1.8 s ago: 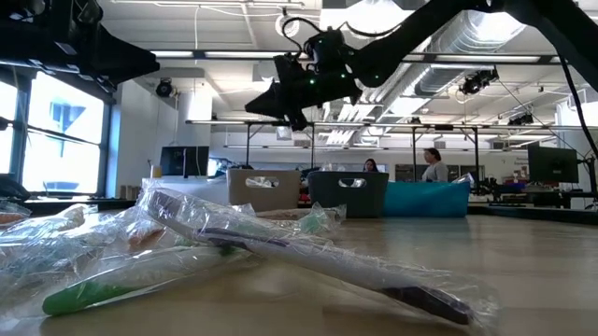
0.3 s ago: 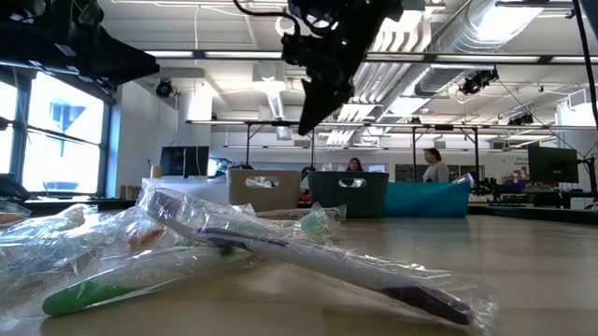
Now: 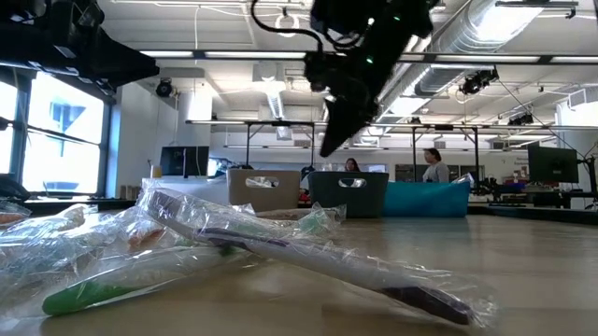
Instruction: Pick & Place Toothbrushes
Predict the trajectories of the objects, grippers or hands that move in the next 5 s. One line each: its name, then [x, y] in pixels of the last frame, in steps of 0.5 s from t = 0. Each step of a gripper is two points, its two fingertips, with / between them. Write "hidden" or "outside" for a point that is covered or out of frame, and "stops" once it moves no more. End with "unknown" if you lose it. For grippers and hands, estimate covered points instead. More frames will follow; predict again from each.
robot's right gripper: [325, 156]/[325, 156] [339, 172]/[339, 172] [334, 168]/[334, 168] [330, 164]/[330, 164] [329, 162]/[329, 162] [329, 162]/[329, 162] [329, 162]/[329, 162] [325, 157]/[325, 157] [323, 156]/[326, 157] stops

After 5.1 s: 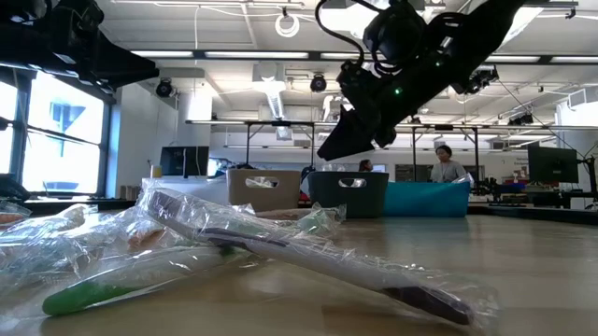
wrapped orange toothbrush: [285, 217] [285, 217] [285, 217] [285, 217] [285, 217] [284, 217] [283, 216] [283, 216] [282, 216] [271, 185] [281, 164]
robot's right gripper: [320, 155]/[325, 158] [313, 175]/[318, 177] [315, 201]/[321, 202] [317, 204]/[323, 204] [317, 204]/[324, 205] [314, 213]/[320, 213] [313, 219]/[320, 219] [314, 220]/[318, 220] [315, 220]/[316, 220] [304, 201]/[304, 201] [305, 129]/[306, 130]

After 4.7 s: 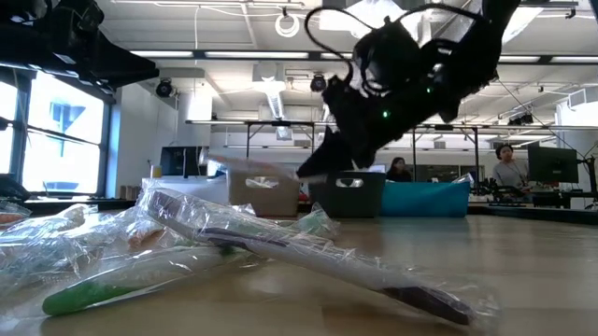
wrapped orange toothbrush: [265, 170] [292, 159] [318, 149] [344, 138] [344, 143] [344, 150] [344, 167] [347, 172] stops
robot's right gripper: [299, 174]/[300, 175] [326, 115]/[327, 115] [361, 114]/[362, 114] [371, 140]/[372, 141] [375, 145]/[376, 146] [364, 160]/[365, 160] [369, 171]/[370, 172] [371, 174]/[372, 174] [366, 165]/[373, 168] [376, 154]/[380, 156] [402, 182]/[402, 182]

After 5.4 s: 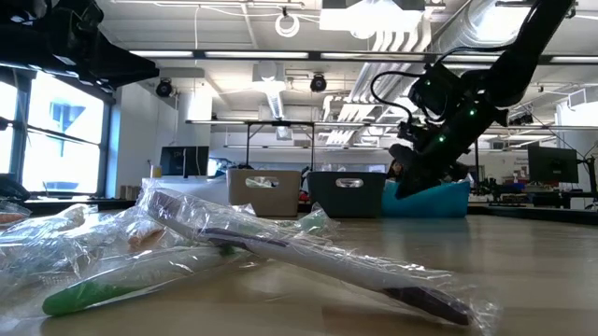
robot's right gripper: [398, 197]/[398, 197] [384, 184]/[384, 184] [370, 172]/[370, 172] [376, 161]/[376, 161] [408, 188]/[408, 188] [397, 201]/[397, 201] [390, 194]/[390, 194] [374, 178]/[374, 178] [358, 161]/[358, 161] [352, 157]/[352, 157] [345, 154]/[345, 154]

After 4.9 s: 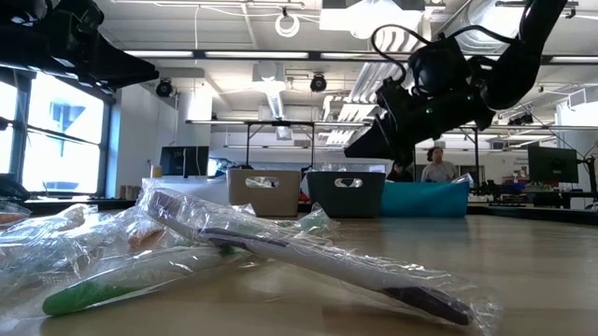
robot's right gripper: [346, 154]/[346, 154] [338, 139]/[338, 139] [325, 89]/[325, 89] [301, 87]/[301, 87] [291, 50]/[291, 50] [263, 81]/[263, 81] [242, 142]/[242, 142] [239, 146]/[239, 146] [232, 140]/[232, 140] [256, 163]/[268, 170] [238, 195]/[252, 204]

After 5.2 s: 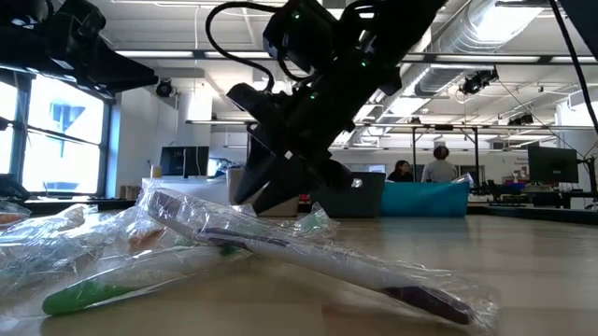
wrapped blue toothbrush: [269, 223] [269, 224] [267, 217] [291, 173] [333, 104] [367, 87] [395, 105] [419, 121] [424, 140] [425, 171] [426, 179]
wrapped purple toothbrush: [308, 256] [308, 256] [315, 257] [319, 258] stops
robot's right gripper: [240, 198]/[254, 207] [238, 216]/[253, 223] [246, 211]/[247, 212] [265, 154]/[265, 154] [317, 76]/[317, 76] [374, 76]/[374, 76] [396, 99]/[396, 99] [410, 115]/[410, 115] [409, 142]/[409, 142] [412, 171]/[412, 171] [413, 186]/[413, 186]

